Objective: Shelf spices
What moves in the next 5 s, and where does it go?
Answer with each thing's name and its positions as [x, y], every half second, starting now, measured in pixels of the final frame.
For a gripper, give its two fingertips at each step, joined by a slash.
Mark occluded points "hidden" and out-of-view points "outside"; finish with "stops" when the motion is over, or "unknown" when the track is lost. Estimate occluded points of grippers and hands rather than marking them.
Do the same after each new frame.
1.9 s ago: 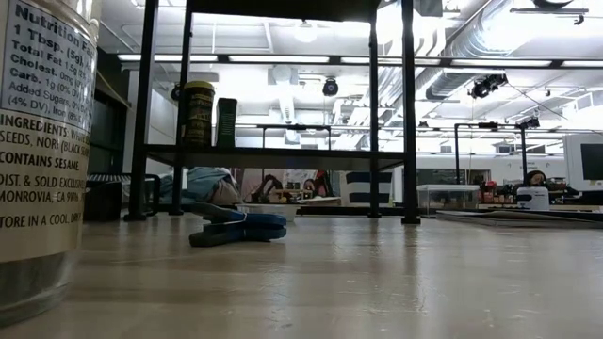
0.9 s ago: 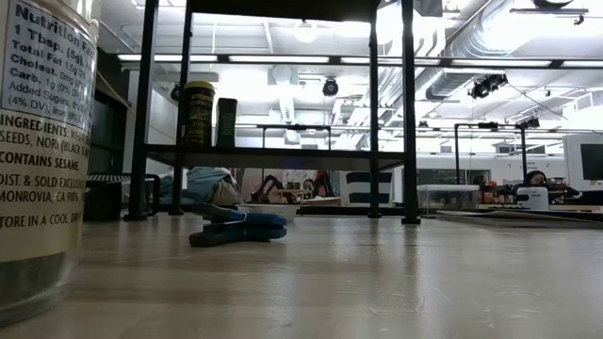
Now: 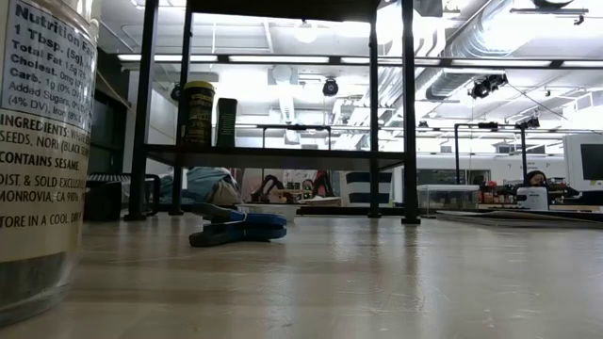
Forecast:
glass furikake seasoning jar: [33, 151] [41, 151] [58, 149] [77, 149] [86, 149] [86, 149] [86, 149] [88, 148] [102, 145] [135, 136] hidden
robot's left gripper: outside [108, 34]/outside [145, 44]/outside [174, 26]/outside outside outside [200, 40]/outside [189, 58]/outside [194, 88]/[35, 38] [206, 78]/[113, 57] outside

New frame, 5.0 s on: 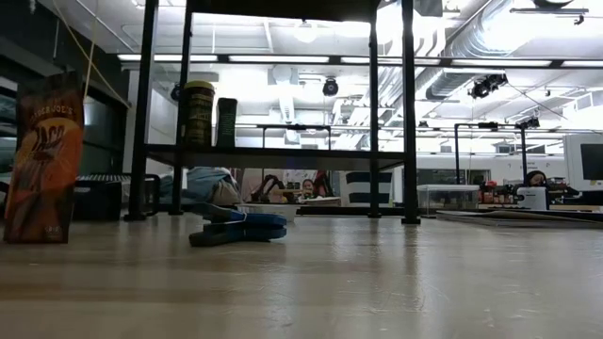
glass furikake seasoning jar: hidden hidden hidden hidden hidden hidden hidden hidden hidden [162, 188] [146, 201]
robot's left gripper: outside outside outside outside outside outside outside outside outside outside [127, 86]/[117, 62]

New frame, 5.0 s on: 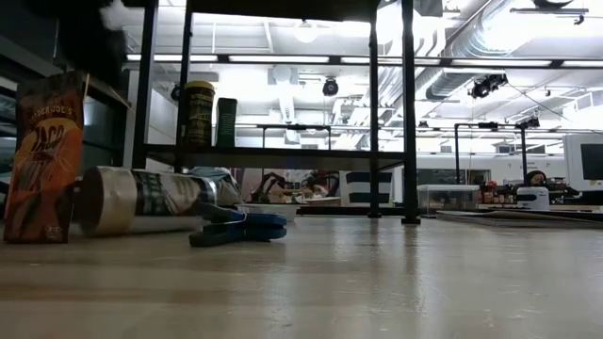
glass furikake seasoning jar: [146, 201] [159, 202] [158, 202] [187, 58] [234, 3] [269, 3] [271, 1] hidden [344, 7] [262, 0] [294, 64]
orange taco seasoning packet: [45, 160] [45, 160] [35, 158] [30, 158] stops
robot's left gripper: [127, 86]/[117, 62] [170, 157]/[174, 127] [128, 224]/[141, 226] [174, 73]/[152, 39] [224, 36]/[207, 26] [273, 6]/[265, 2] outside outside outside outside outside
robot's right gripper: outside outside outside outside outside outside outside outside [354, 11]/[358, 21] outside/[318, 13] [269, 70]/[299, 88]

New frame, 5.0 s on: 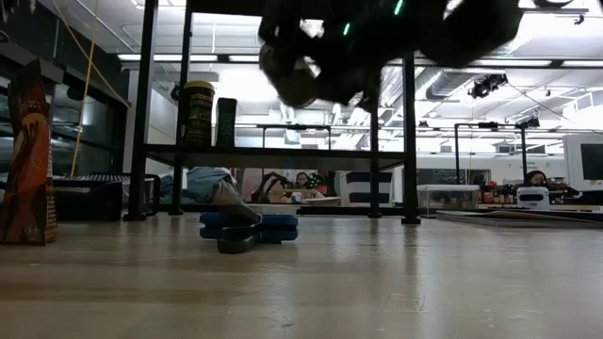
glass furikake seasoning jar: [294, 64] [245, 66] [256, 96] [264, 116] [266, 129] [263, 135] stops
robot's right gripper: [269, 70]/[299, 88] [226, 63]/[256, 69] [248, 106]/[276, 110] [251, 116]/[279, 120] [253, 122]/[287, 130] [255, 124]/[291, 131] [301, 25]/[336, 37] outside outside [234, 26]/[261, 45] [245, 108]/[273, 115]

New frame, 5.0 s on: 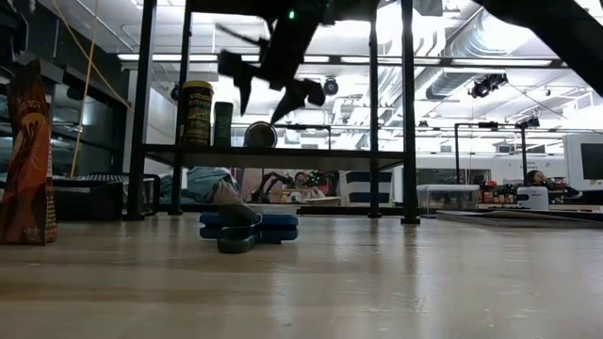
glass furikake seasoning jar: [261, 137] [261, 137] [257, 137] [262, 136] [265, 135] [266, 134] [271, 133] [276, 133] [274, 120] [266, 60] hidden
robot's right gripper: [245, 108]/[273, 115] [252, 111]/[278, 117] [243, 127]/[268, 135] [249, 138]/[275, 145] [259, 146]/[279, 149] [254, 131]/[271, 133] [252, 126]/[280, 129] [263, 150]/[295, 151] [269, 146]/[294, 145] [260, 82]/[285, 89] outside

